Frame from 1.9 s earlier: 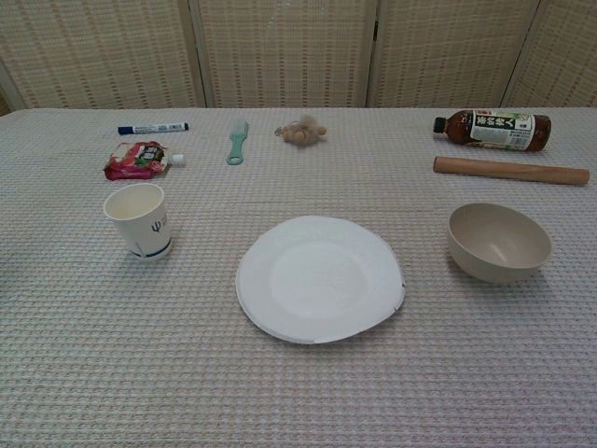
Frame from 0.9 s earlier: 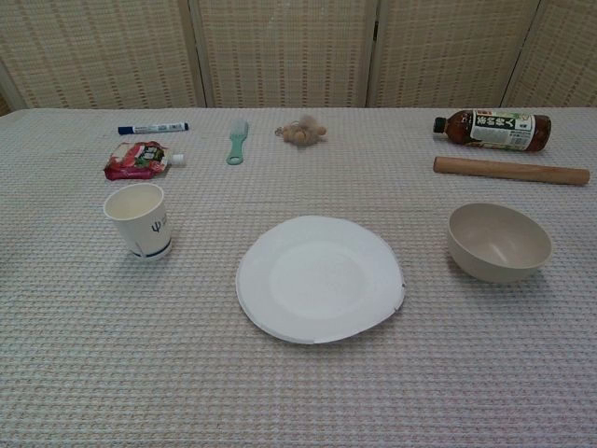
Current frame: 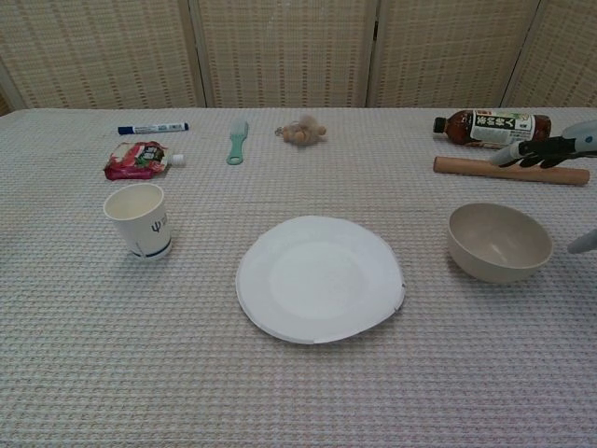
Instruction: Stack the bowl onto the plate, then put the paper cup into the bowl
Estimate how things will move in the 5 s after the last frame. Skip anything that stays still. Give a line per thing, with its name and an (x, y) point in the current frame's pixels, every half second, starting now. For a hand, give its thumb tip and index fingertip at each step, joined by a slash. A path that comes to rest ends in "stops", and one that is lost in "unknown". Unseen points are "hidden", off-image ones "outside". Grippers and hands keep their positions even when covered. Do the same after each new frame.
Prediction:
beige bowl: (499, 242) (499, 242) (499, 242) (499, 242) (494, 230) (427, 204) (354, 226) (326, 246) (319, 258) (325, 253) (331, 253)
right robot hand: (569, 249)/(492, 161) (539, 263)/(464, 178) (523, 272)/(451, 189) (512, 276)/(442, 197) (499, 258)/(432, 172) (430, 232)/(364, 139) (355, 258)/(293, 164) (326, 279)/(268, 189) (319, 290)/(262, 203) (327, 289)/(265, 199) (331, 289)/(267, 201)

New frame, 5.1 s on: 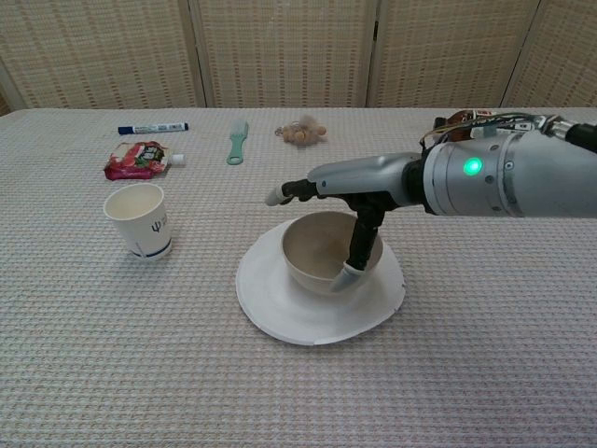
white paper cup: (141, 221) (141, 221) (141, 221) (141, 221) (141, 221) (141, 221) (141, 221) (143, 221) (138, 218) (142, 194) (163, 155)
left robot hand: outside outside outside (34, 222)/(87, 125) (89, 229)/(143, 145) (98, 241)/(152, 178) (103, 240)/(154, 186) (112, 235)/(160, 190) (118, 226)/(160, 190) (121, 201)/(163, 162) (138, 159)/(185, 114)
right robot hand: (332, 288)/(267, 202) (405, 203)/(328, 95) outside outside outside outside outside outside outside outside outside

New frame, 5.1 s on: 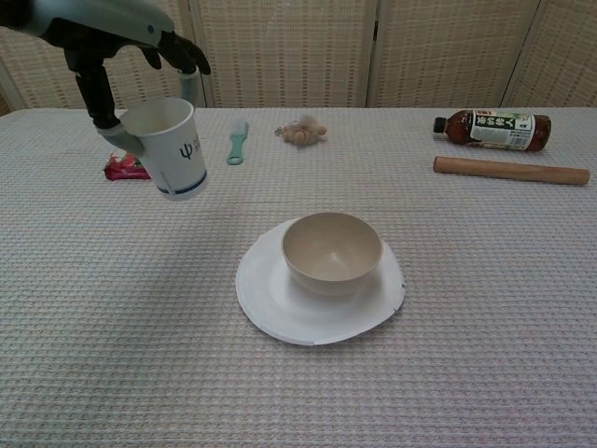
white paper cup: (167, 147) (227, 145) (294, 170) (342, 195) (345, 212) (336, 225) (332, 232) (334, 237) (333, 244) stops
left robot hand: (142, 151)/(189, 105) (200, 148)/(250, 99) (268, 173)/(317, 119) (320, 200)/(364, 151) (327, 217)/(368, 173) (317, 232)/(357, 189) (312, 240)/(353, 198) (310, 240)/(359, 194) (300, 234)/(362, 176) (187, 158)/(244, 79) (36, 155)/(73, 76)

